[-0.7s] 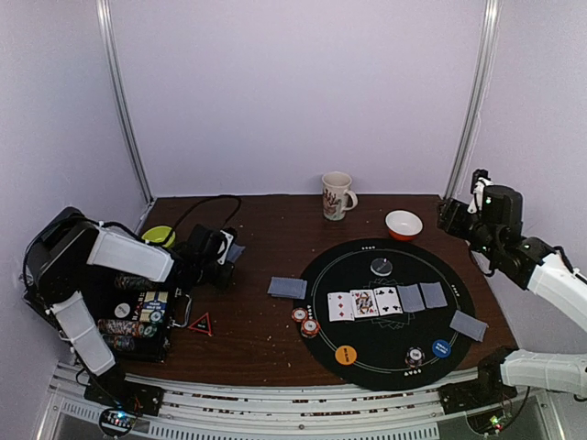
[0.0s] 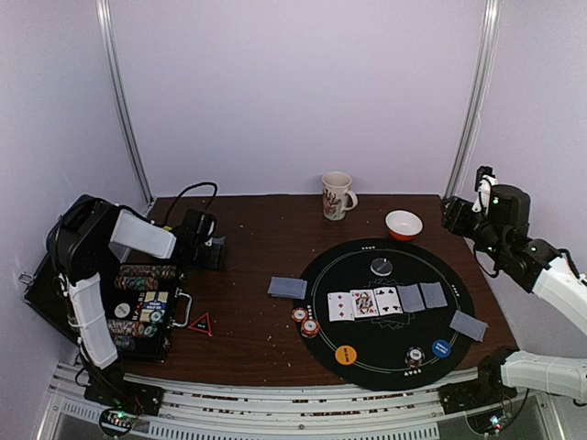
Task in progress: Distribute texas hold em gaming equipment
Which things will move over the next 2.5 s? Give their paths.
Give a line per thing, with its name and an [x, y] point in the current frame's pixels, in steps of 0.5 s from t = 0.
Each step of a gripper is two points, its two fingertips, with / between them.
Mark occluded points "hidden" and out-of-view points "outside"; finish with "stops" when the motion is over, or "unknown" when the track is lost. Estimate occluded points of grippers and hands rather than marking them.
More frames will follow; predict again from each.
left gripper: [216, 243]/[222, 259] [213, 238]/[226, 259] [197, 201]/[200, 218] [135, 240]/[161, 244] [120, 244]/[153, 244] [120, 242]/[155, 241]
right gripper: [442, 216]/[448, 199] [441, 217]/[447, 200] [438, 220]/[444, 203] [451, 245]/[472, 244] [443, 244]/[470, 247] [437, 240]/[466, 243]

